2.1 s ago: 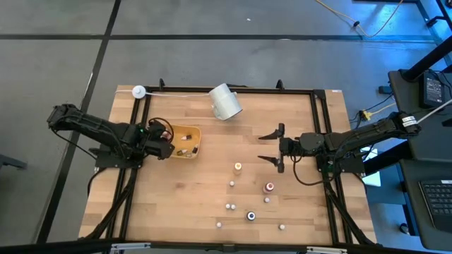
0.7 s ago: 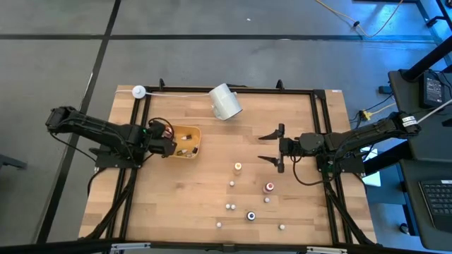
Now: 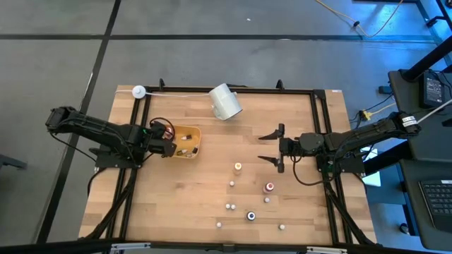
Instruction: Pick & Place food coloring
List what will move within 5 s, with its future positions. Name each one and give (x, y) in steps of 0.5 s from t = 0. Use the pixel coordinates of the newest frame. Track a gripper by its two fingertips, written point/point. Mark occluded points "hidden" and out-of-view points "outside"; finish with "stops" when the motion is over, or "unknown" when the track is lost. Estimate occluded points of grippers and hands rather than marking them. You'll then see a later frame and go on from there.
yellow food coloring bottle: (238, 168) (238, 168) (238, 168) (238, 168) (238, 168) (238, 168) (238, 167) (237, 164) (219, 162) (203, 175) (198, 182)
robot's left gripper: (162, 139)/(168, 142) (162, 138)/(169, 142) (171, 132)/(177, 138) (204, 154)/(204, 163) (205, 162)/(203, 172) (204, 163)/(203, 173) (204, 163)/(203, 173) (204, 163)/(203, 173) (203, 158)/(202, 169) stops
robot's right gripper: (258, 156)/(259, 139) (258, 156)/(259, 139) (258, 156)/(259, 139) (256, 156)/(257, 139) (240, 165)/(240, 148) (237, 175)/(236, 159) (238, 170)/(237, 160) (237, 167)/(237, 162) (220, 163)/(219, 157) (201, 180)/(199, 175) (200, 185)/(198, 180)

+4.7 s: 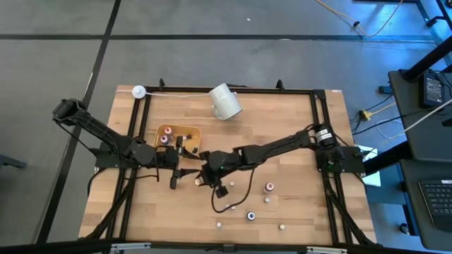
robot's left gripper: (202, 159)/(201, 169) (202, 158)/(202, 168) (202, 158)/(202, 168) (202, 159)/(201, 169) (199, 172)/(196, 182) (204, 174)/(202, 184) (203, 175)/(203, 184) (202, 177)/(201, 186) (200, 181)/(199, 190) stops
robot's right gripper: (199, 184)/(197, 178) (200, 186)/(198, 180) (202, 187)/(199, 179) (214, 187)/(208, 174) (237, 163)/(237, 149) (242, 153)/(244, 139) stops

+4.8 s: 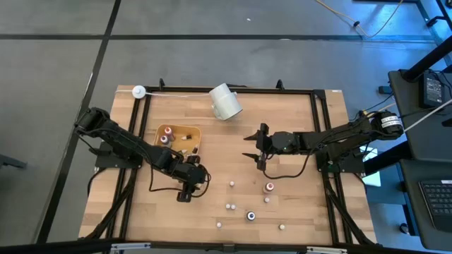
yellow food coloring bottle: (198, 185) (192, 174) (185, 163) (168, 146) (164, 145) stops
robot's left gripper: (201, 182)/(199, 189) (201, 181)/(200, 187) (190, 167)/(191, 173) (167, 144)/(170, 148) (161, 143)/(165, 147) (161, 143)/(166, 146) (160, 145)/(166, 148) (160, 146)/(165, 149) (158, 145)/(163, 149) (158, 141)/(162, 145) (185, 150)/(186, 156)

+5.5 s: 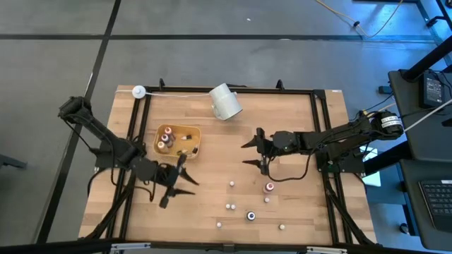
small purple food coloring bottle: (232, 184) (232, 184) (232, 184) (232, 184) (232, 184) (232, 184) (230, 182) (215, 169) (201, 156) (194, 149) (193, 148)
robot's left gripper: (199, 186)/(196, 194) (201, 185)/(198, 193) (198, 176)/(195, 184) (183, 165)/(180, 173) (184, 160)/(182, 168) stops
robot's right gripper: (242, 162)/(241, 148) (243, 172)/(240, 158) (244, 175)/(242, 160) (244, 174)/(242, 161) (235, 185)/(232, 174) (233, 187)/(231, 178) (232, 185)/(231, 180) (231, 184)/(230, 182) (210, 168)/(210, 165) (197, 144)/(197, 141) (195, 147)/(195, 144)

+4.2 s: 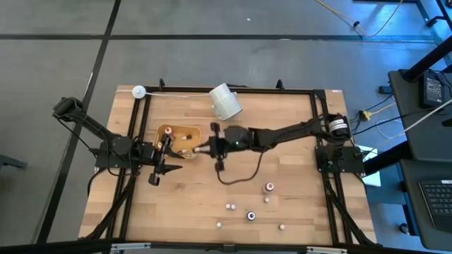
robot's right gripper: (197, 151)/(197, 148) (197, 143)/(197, 141) (194, 147)/(195, 144) (196, 149)/(197, 145) (201, 166)/(199, 161) (231, 184)/(229, 179) (258, 193)/(256, 188) (261, 189)/(258, 178) (269, 190)/(267, 178) (268, 191)/(266, 180) (267, 189)/(266, 183)

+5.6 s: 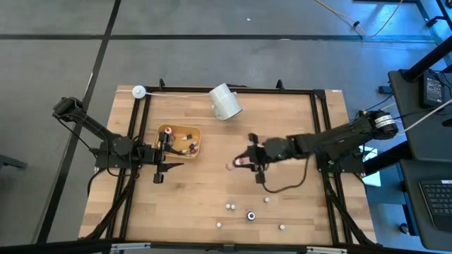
pink food coloring bottle: (234, 164) (218, 170) (209, 175) stops
robot's left gripper: (185, 156)/(184, 164) (185, 156)/(184, 163) (185, 155)/(185, 163) (185, 155)/(185, 163) (185, 155)/(185, 163) (185, 157)/(184, 165) (202, 155)/(202, 163) (216, 173)/(214, 180) stops
robot's right gripper: (236, 167)/(235, 160) (211, 176)/(210, 170) (209, 179)/(207, 172) (210, 181)/(207, 170) (215, 184)/(211, 168) (253, 178)/(251, 162) (259, 170)/(257, 154) stops

